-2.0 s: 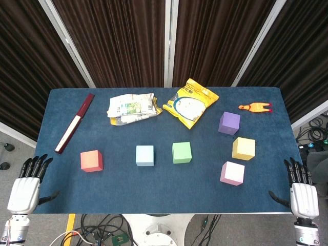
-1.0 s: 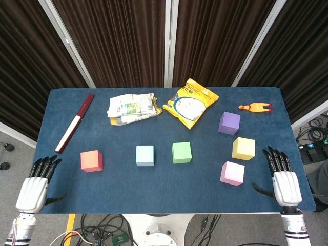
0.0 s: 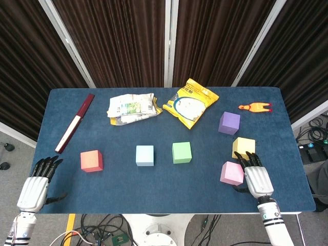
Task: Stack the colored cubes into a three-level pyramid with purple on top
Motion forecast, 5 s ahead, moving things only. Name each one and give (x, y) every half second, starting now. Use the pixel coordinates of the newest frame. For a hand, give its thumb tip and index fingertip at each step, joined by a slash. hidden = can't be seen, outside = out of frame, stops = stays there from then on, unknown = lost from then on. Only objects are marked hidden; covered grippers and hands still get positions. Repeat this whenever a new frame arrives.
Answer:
pink cube: (232, 174) (232, 174) (224, 161) (213, 147) (203, 150) (203, 151) (202, 152) (199, 152) stops
left robot hand: (67, 194)/(63, 159) (68, 194)/(64, 160) (67, 194)/(63, 160) (66, 193)/(62, 159) (66, 192)/(62, 159) (67, 192)/(63, 159) (67, 193)/(63, 159) (67, 192)/(63, 159) (73, 190)/(69, 157) (97, 181)/(94, 146) (120, 174)/(116, 139)
right robot hand: (233, 186)/(235, 152) (232, 183)/(235, 150) (223, 171)/(225, 136) (213, 155)/(204, 124) (204, 158)/(195, 127) (205, 161)/(194, 130) (200, 160)/(191, 129) (198, 161)/(188, 129) (200, 160)/(189, 129) (211, 151)/(206, 116) (226, 146)/(228, 109)

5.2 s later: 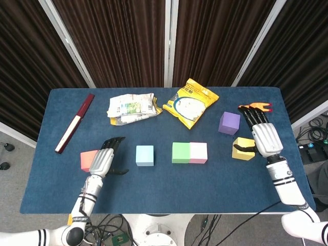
light blue cube: (145, 156) (145, 156) (146, 155) (155, 153) (158, 152) (161, 152) stops
left robot hand: (129, 171)/(125, 137) (140, 169)/(139, 136) (146, 163)/(142, 132) (155, 160)/(152, 129) (159, 159)/(156, 128) (162, 160)/(159, 129) (163, 160)/(160, 129) (164, 160)/(161, 129) (161, 162)/(159, 129) (134, 165)/(131, 131) (105, 171)/(104, 137)
right robot hand: (234, 145)/(238, 107) (235, 146)/(239, 109) (235, 148)/(239, 111) (237, 148)/(240, 112) (240, 149)/(243, 113) (241, 149)/(245, 114) (241, 149)/(246, 114) (242, 150)/(247, 114) (244, 151)/(247, 115) (249, 156)/(253, 121) (253, 161)/(257, 128)

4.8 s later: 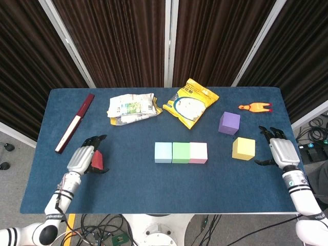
yellow cube: (243, 149) (243, 149) (243, 149) (243, 151) (243, 149) (243, 146) (242, 146) (231, 145) (218, 145) (210, 144) (205, 144)
red cube: (92, 161) (92, 161) (92, 161) (92, 161) (92, 161) (93, 159) (94, 159) (102, 154) (115, 146) (132, 142) (145, 140)
left robot hand: (109, 170)/(107, 135) (99, 174)/(100, 140) (99, 172)/(100, 139) (97, 171)/(97, 138) (89, 170)/(88, 138) (91, 166)/(89, 137) (92, 167)/(89, 137) (98, 162)/(99, 130) (111, 154)/(114, 122) (128, 150)/(132, 118) (141, 147)/(144, 115)
right robot hand: (254, 160)/(259, 127) (251, 163)/(253, 130) (249, 161)/(250, 128) (243, 160)/(244, 128) (243, 157)/(245, 125) (244, 155)/(247, 121) (243, 155)/(246, 121) (234, 155)/(234, 119) (222, 154)/(218, 118) (213, 153)/(208, 118) (208, 153)/(204, 118)

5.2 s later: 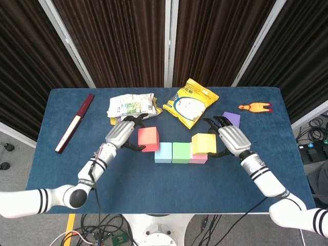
yellow cube: (204, 144) (200, 147) (196, 147) (195, 149) stops
red cube: (149, 139) (145, 141) (143, 141) (142, 142) (141, 142) (139, 142) (138, 142) (137, 142) (136, 142) (133, 141) (133, 141)
left robot hand: (146, 147)/(148, 114) (142, 149)/(145, 116) (140, 149)/(143, 117) (139, 150)/(141, 117) (138, 150)/(140, 117) (136, 149)/(139, 117) (135, 149)/(137, 117) (134, 149)/(136, 117) (132, 149)/(135, 117) (130, 149)/(132, 116) (130, 149)/(131, 116)
right robot hand: (208, 153)/(203, 118) (204, 156)/(198, 121) (200, 155)/(191, 121) (197, 156)/(188, 123) (197, 156)/(188, 122) (196, 155)/(188, 121) (195, 155)/(188, 121) (196, 155)/(188, 121) (196, 156)/(187, 122) (192, 156)/(182, 121) (189, 155)/(181, 120)

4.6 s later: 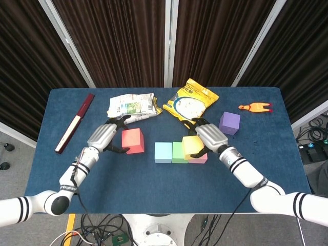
red cube: (133, 141) (133, 141) (133, 141) (137, 142) (153, 145) (162, 145) (168, 147) (170, 147) stops
left robot hand: (130, 149)/(131, 116) (130, 149)/(131, 116) (130, 149)/(131, 116) (134, 150)/(136, 116) (150, 154)/(153, 120) (160, 153)/(163, 120) (166, 155)/(168, 122) (167, 155)/(170, 122) stops
right robot hand: (191, 155)/(181, 121) (189, 155)/(181, 119) (191, 155)/(183, 120) (203, 151)/(198, 114) (226, 146)/(227, 106) (238, 146)/(242, 105) (239, 146)/(243, 106) (239, 147)/(243, 107) (239, 147)/(243, 108) stops

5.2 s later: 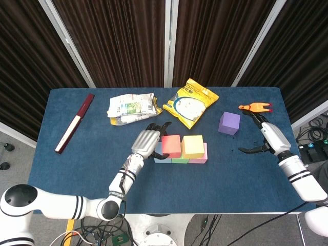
left robot hand: (169, 154)/(171, 122) (171, 155)/(173, 123) (171, 156)/(174, 124) (170, 157)/(173, 124) (159, 158)/(162, 125) (117, 161)/(119, 127) (92, 161)/(89, 125) (79, 167)/(71, 130) (80, 168)/(72, 133) (81, 169)/(73, 134) (81, 170)/(73, 135)
right robot hand: (238, 149)/(242, 110) (238, 149)/(242, 110) (238, 149)/(242, 110) (237, 150)/(240, 110) (232, 152)/(234, 114) (215, 156)/(211, 118) (191, 158)/(183, 122) (174, 160)/(165, 125) (177, 158)/(166, 125) (175, 156)/(166, 123) (174, 155)/(166, 121)

